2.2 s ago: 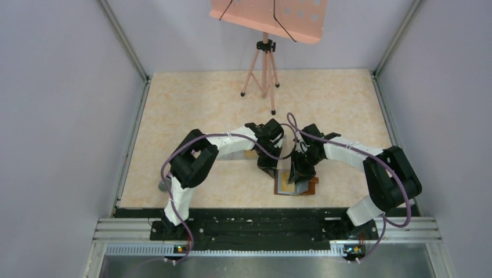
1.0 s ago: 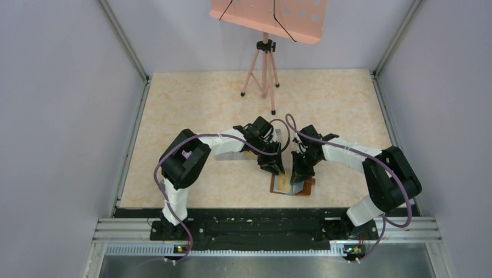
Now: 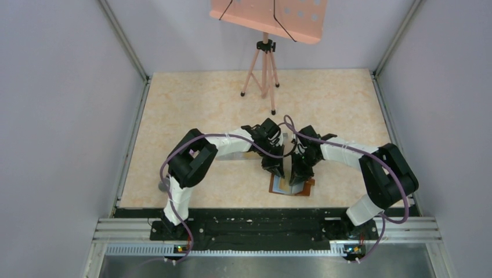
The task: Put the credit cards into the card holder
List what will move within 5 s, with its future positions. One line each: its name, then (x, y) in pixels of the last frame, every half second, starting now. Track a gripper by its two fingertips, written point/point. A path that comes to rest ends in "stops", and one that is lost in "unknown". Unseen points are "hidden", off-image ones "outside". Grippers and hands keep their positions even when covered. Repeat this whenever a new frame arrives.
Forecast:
brown leather card holder: (291, 184) (276, 180) (264, 176) stops
gold credit card: (285, 183) hidden hidden (274, 177) stops
robot's left gripper: (284, 177)/(284, 177) (265, 172)/(265, 172) (269, 173)/(278, 172) (278, 178)/(285, 177) (279, 167)/(288, 167) (263, 147)/(271, 146) (241, 146)/(250, 145) (246, 150)/(250, 149) (254, 149)/(254, 149) stops
robot's right gripper: (290, 184)/(291, 184) (283, 166)/(286, 166) (288, 163)/(291, 163) (291, 166)/(294, 166) (288, 165)/(294, 166) (274, 143)/(281, 145) (259, 142)/(266, 143) (260, 145)/(266, 146) stops

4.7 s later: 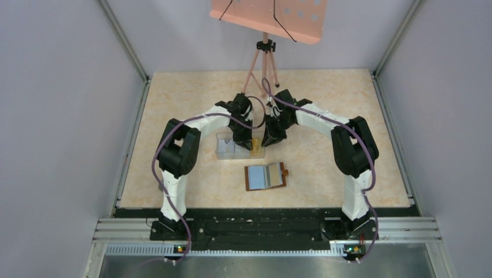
robot's left gripper: (251, 149)/(252, 149) (251, 149)/(251, 149) (252, 147)/(252, 147) (250, 149)/(253, 149) (251, 149)/(251, 149) (254, 146)/(254, 146) (261, 147)/(263, 147) (259, 147)/(259, 147) (246, 146)/(253, 146) (243, 146)/(250, 146) (248, 153)/(248, 153)

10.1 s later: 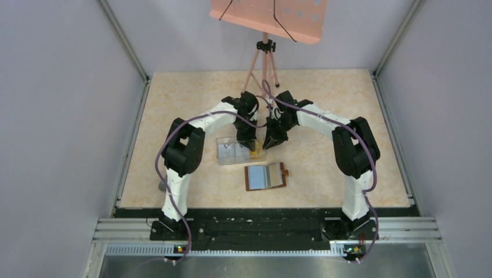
gold credit card: (255, 148) (255, 149) (255, 149) (255, 148) (256, 149) (257, 149) (257, 148) (256, 148) (256, 148) (258, 140) (261, 133)
robot's left gripper: (253, 150)/(254, 150) (250, 150)/(255, 150) (253, 152)/(253, 152) (254, 149)/(259, 149) (249, 153)/(254, 152) (253, 153)/(253, 153) (254, 149)/(254, 149) (259, 146)/(261, 146) (259, 147)/(259, 147) (254, 134)/(254, 134) (263, 132)/(263, 132)
robot's right gripper: (264, 148)/(265, 148) (264, 149)/(265, 149) (264, 149)/(265, 149) (264, 149)/(265, 149) (264, 149)/(265, 149) (265, 149)/(265, 149) (265, 149)/(266, 149) (265, 149)/(266, 149) (265, 149)/(266, 149) (259, 135)/(270, 136) (262, 135)/(266, 138)

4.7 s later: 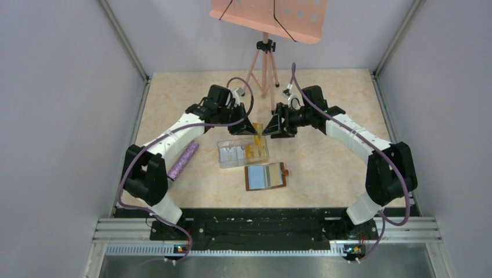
clear plastic card box: (243, 152) (243, 152) (243, 152) (243, 152) (243, 152) (242, 149) (242, 142) stops
gold credit card: (258, 134) (264, 132) (266, 133) (267, 135) (270, 149) (272, 166) (268, 158) (272, 170) (272, 172) stops
robot's left gripper: (257, 133)/(257, 133) (263, 130)/(263, 130) (264, 129)/(264, 129) (264, 132)/(264, 132) (250, 157)/(252, 156) (250, 175)/(250, 175) (253, 158)/(253, 158) (246, 176)/(247, 176) (248, 180)/(248, 180) stops
robot's right gripper: (263, 134)/(270, 136) (261, 133)/(263, 135) (270, 131)/(275, 135) (267, 134)/(267, 134) (271, 154)/(271, 154) (274, 171)/(274, 171) (268, 154)/(268, 154) (274, 172)/(274, 172) (272, 172)/(272, 172) stops

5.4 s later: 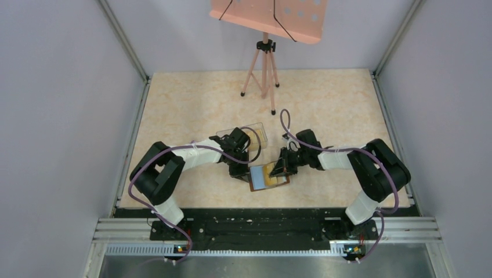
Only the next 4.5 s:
robot's left gripper: (250, 181)/(250, 181) (250, 181)/(250, 181) (250, 181)/(250, 181) (250, 181)/(250, 181) (252, 182)/(252, 182) (253, 182)/(253, 182) (253, 182)/(253, 182) (247, 177)/(252, 177) (257, 173)/(263, 172) (253, 177)/(260, 176)
robot's right gripper: (270, 175)/(270, 175) (268, 179)/(268, 179) (266, 177)/(266, 177) (262, 178)/(267, 179) (263, 179)/(276, 178) (264, 179)/(277, 178) (263, 178)/(268, 177) (257, 176)/(269, 174) (267, 176)/(270, 175) (270, 181)/(270, 181)

